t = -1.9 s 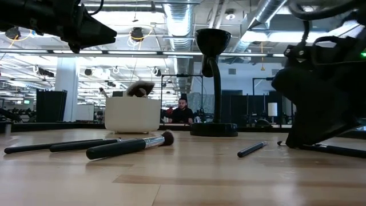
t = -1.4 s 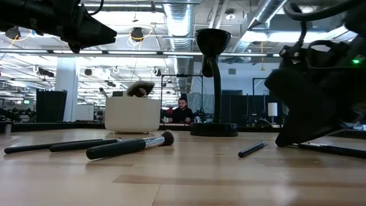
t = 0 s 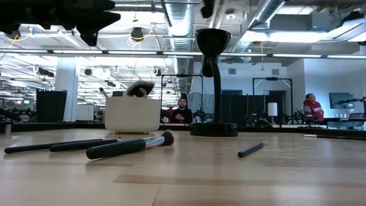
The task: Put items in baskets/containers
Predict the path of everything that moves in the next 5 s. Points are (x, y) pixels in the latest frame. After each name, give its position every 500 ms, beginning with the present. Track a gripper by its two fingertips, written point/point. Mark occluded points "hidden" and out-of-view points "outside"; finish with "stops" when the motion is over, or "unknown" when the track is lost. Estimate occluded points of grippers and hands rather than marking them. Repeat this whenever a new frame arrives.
slim black makeup brush: (164, 6) (155, 6) (127, 15) (126, 22) (129, 40) (134, 63) (135, 92) hidden hidden hidden hidden
robot's left gripper: (119, 15)/(114, 5) (129, 13)/(125, 4) (134, 13)/(131, 4) (133, 11)/(132, 10) (134, 32)/(135, 32) (140, 67)/(140, 67) (142, 89)/(144, 89) (142, 56)/(144, 53) (140, 34)/(141, 29) stops
robot's right gripper: outside outside outside outside outside outside outside outside (301, 71)/(313, 69) (307, 94)/(316, 91) (317, 118)/(325, 116)

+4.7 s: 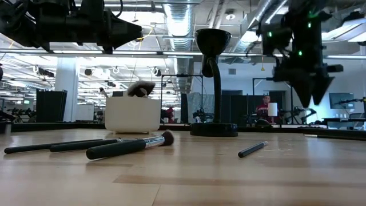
thin black brush with silver ferrule: (336, 137) (336, 137) (336, 137) (323, 138) (296, 139) (272, 140) (259, 141) (259, 141) (259, 141) (243, 128) (197, 69)
robot's left gripper: (141, 34)/(141, 29) (141, 35)/(141, 30) (141, 35)/(141, 30) (141, 35)/(141, 30) (141, 35)/(141, 30) (141, 34)/(140, 29) (139, 29)/(138, 23) (139, 29)/(137, 22) (139, 29)/(137, 22) (134, 36)/(129, 27) (138, 70)/(132, 61)
robot's right gripper: (307, 108)/(316, 105) (311, 126)/(319, 125) (311, 137)/(319, 136) (307, 139)/(307, 139) (267, 138)/(267, 138) (236, 105)/(240, 108) (234, 133)/(241, 132) (233, 132)/(240, 131) (236, 152)/(240, 150) (222, 138)/(223, 138) (175, 70)/(175, 70)

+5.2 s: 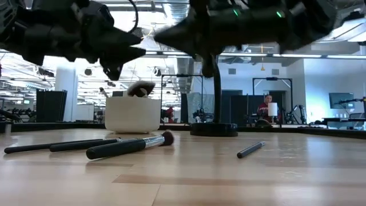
thin black brush with silver ferrule: (180, 46) (160, 22) (157, 21) (157, 24) (152, 32) (141, 74) (144, 97) hidden hidden hidden hidden
robot's left gripper: (145, 51)/(140, 41) (137, 1)/outside (140, 7)/outside (140, 6)/(140, 5) (139, 13)/(139, 12) (134, 53)/(134, 53) (135, 76)/(136, 76) (140, 62)/(141, 59) (139, 46)/(139, 41) (136, 30)/(130, 22) (137, 23)/(133, 14)
robot's right gripper: (155, 39)/(155, 40) (138, 11)/(138, 12) (138, 8)/(139, 10) (138, 11)/(139, 15) outside/(153, 10) (157, 1)/(164, 15) (160, 11)/(167, 25) (163, 8)/(169, 25) outside (205, 44)/(196, 51) (246, 20)/(231, 23)

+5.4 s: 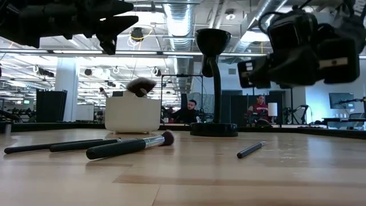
small black eyeshadow brush: (251, 149) (250, 149) (253, 148) (252, 149) (231, 148) (202, 147) (173, 132) (146, 113) (133, 106) (140, 95) (140, 38)
large powder brush with silver ferrule: (130, 146) (130, 146) (130, 146) (130, 146) (130, 146) (130, 146) (118, 144) (102, 142) stops
long thin black brush: (62, 145) (62, 145) (62, 145) (62, 145) (62, 145) (62, 145) (54, 145) (43, 145) stops
robot's left gripper: (137, 17)/(133, 7) (137, 14)/(133, 4) (140, 15)/(136, 6) (141, 18)/(138, 9) (141, 17)/(138, 9) (154, 34)/(150, 24) (152, 94)/(148, 83) (149, 109)/(145, 100) (145, 115)/(142, 109) (148, 115)/(148, 115) (159, 41)/(159, 41)
robot's right gripper: (264, 78)/(249, 79) (256, 139)/(242, 139) (262, 148)/(247, 146) (255, 154)/(244, 153) (257, 162)/(243, 159) (226, 151)/(225, 151) (177, 135)/(176, 135) (155, 111)/(154, 111) (149, 103)/(148, 103) (150, 79)/(146, 80) (187, 26)/(183, 32)

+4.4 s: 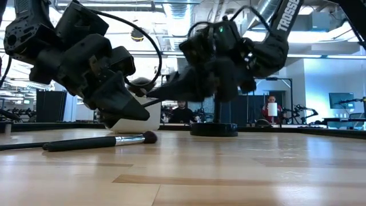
small black eyeshadow brush: (140, 106) (140, 50) (141, 15) (143, 15) (144, 16) (148, 31) (165, 60) (154, 91) (151, 103) stops
robot's left gripper: (147, 116)/(147, 115) (161, 63)/(161, 62) (154, 13)/(154, 12) (155, 16)/(155, 16) (155, 18)/(155, 16) (155, 22)/(155, 17) (155, 26)/(155, 20) (155, 25)/(155, 19) (154, 21)/(153, 14) (120, 63)/(116, 55) (99, 126)/(98, 125)
robot's right gripper: (150, 96)/(147, 96) (185, 21)/(181, 27) (157, 7)/(157, 13) outside outside (158, 4)/(158, 5) (168, 40)/(168, 40) (150, 72)/(151, 72) (147, 78)/(152, 77) (159, 12)/(166, 15) (165, 6)/(171, 11)

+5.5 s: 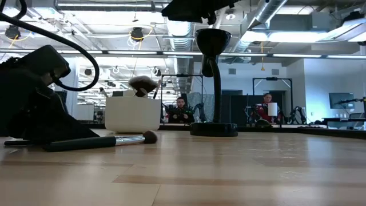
long thin black brush: (59, 141) (79, 116) (89, 85) (95, 70) (103, 70) (105, 69) (108, 75) (134, 65) (153, 62) (154, 78) (154, 94)
robot's left gripper: (97, 144)/(97, 145) (104, 116)/(104, 116) (114, 71)/(114, 71) (116, 66)/(116, 66) (126, 66)/(126, 66) (126, 65)/(126, 65) (126, 65)/(127, 65) (126, 55)/(127, 54) (123, 43)/(124, 41) stops
robot's right gripper: (162, 13)/(167, 17) (154, 21)/(156, 25) (140, 54)/(141, 60) (133, 62)/(135, 70) (132, 58)/(134, 66) (134, 63)/(134, 64) (134, 63)/(134, 63) (147, 64)/(147, 64) (170, 45)/(170, 45) (176, 71)/(176, 71) (171, 75)/(172, 76)

